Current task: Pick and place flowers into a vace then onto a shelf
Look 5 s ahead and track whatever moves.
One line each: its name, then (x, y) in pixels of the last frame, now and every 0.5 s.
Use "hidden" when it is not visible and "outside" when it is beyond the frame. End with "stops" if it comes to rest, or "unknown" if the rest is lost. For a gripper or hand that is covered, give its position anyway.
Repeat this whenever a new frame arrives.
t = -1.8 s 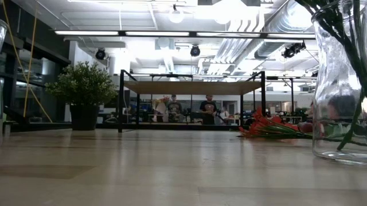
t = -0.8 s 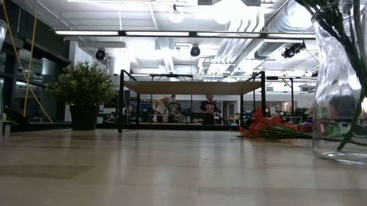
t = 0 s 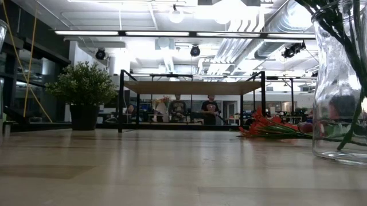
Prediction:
flower bunch with thick dark stem: hidden hidden hidden hidden hidden hidden hidden hidden (357, 6) (358, 10) (349, 15)

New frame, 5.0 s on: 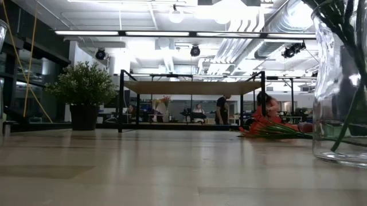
flower bunch with bent green stem: (348, 41) (351, 41) (354, 42) (352, 42) (352, 42) (352, 42) (352, 42) (352, 42) (353, 43) stops
flower bunch with thick dark stem: (349, 15) (350, 25) (351, 35) (350, 35) (349, 36) (349, 37) (348, 38) (348, 39) (348, 42) (348, 45) (347, 46)

